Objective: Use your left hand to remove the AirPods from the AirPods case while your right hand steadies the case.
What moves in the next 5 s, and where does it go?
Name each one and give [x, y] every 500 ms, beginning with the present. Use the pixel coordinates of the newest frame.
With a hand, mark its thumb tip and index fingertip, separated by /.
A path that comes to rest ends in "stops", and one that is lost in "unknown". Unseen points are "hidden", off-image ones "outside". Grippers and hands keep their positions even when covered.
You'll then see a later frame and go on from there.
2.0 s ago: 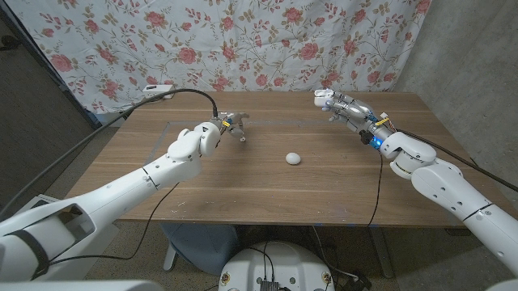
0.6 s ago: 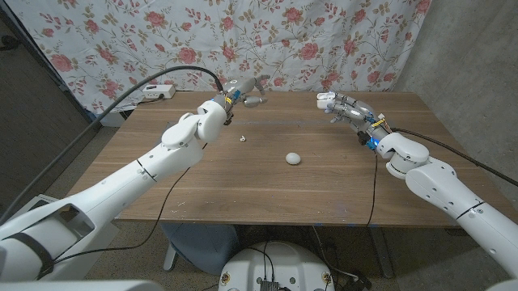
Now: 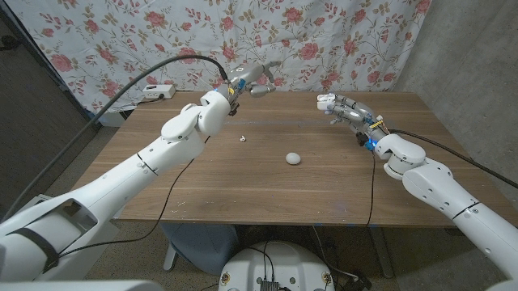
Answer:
left robot hand: [275, 89]/[272, 82] [283, 82]/[280, 75] [288, 82]/[285, 75] [292, 83]/[290, 76] [295, 86]/[293, 79] [298, 90]/[296, 81] [301, 93]/[300, 84] [304, 94]/[303, 85] [307, 95]/[306, 86] [310, 96]/[308, 88] [313, 97]/[311, 89]

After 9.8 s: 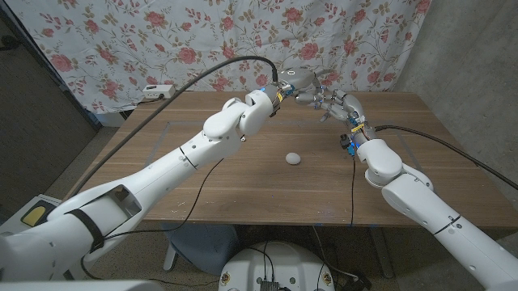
robot's left hand: [318, 96] [319, 96] [318, 96] [317, 96] [315, 97] [314, 97] [312, 96] [311, 96] [309, 95] [307, 94] [306, 92]

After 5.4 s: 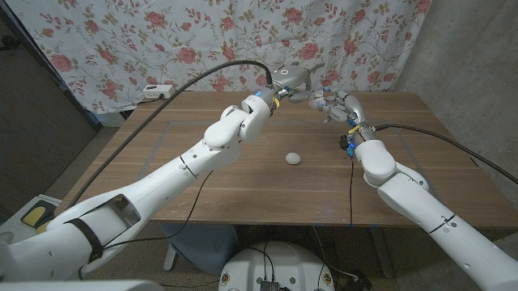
white AirPods case: [316, 100] [318, 100] [320, 101] [323, 102] [326, 102] [328, 102] stops
white earbud: [310, 95] [308, 94] [307, 94] [302, 94] [296, 94] [289, 95] [280, 95] [272, 97] [263, 98] [255, 102] [248, 106]
left robot hand: [310, 95]/[308, 91] [309, 95]/[307, 90] [308, 94]/[305, 90] [303, 94]/[300, 90] [297, 94]/[295, 90] [290, 95]/[287, 91] [281, 95]/[279, 91] [273, 97]/[270, 93] [264, 98]/[261, 94] [256, 102]/[254, 98] [249, 106]/[246, 102]
right robot hand: [316, 105]/[323, 89] [317, 105]/[325, 90] [319, 106]/[327, 91] [323, 107]/[330, 92] [327, 108]/[333, 92] [330, 109]/[336, 92] stops

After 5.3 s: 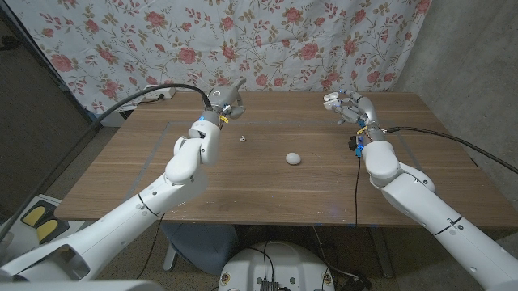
white earbud: [243, 108] [237, 112] [235, 116] [235, 120] [235, 125] [236, 129] [237, 133] [238, 135] [238, 137] [235, 141] [232, 145]
left robot hand: [244, 108]/[241, 104] [239, 112]/[236, 108] [237, 116]/[233, 112] [236, 120]/[233, 117] [236, 124]/[233, 121] [237, 129]/[235, 125] [238, 132]/[236, 129] [239, 134]/[236, 130] [239, 133]/[236, 129] [239, 132]/[235, 126] [238, 130]/[233, 122]

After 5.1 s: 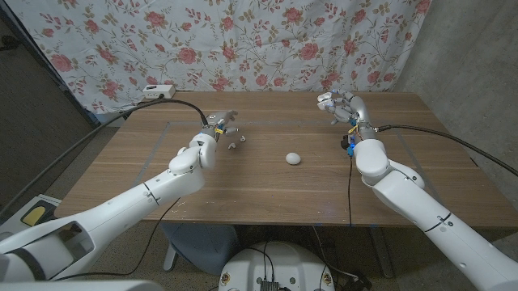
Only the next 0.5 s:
left robot hand: [238, 129]/[233, 121] [243, 120]/[235, 111]

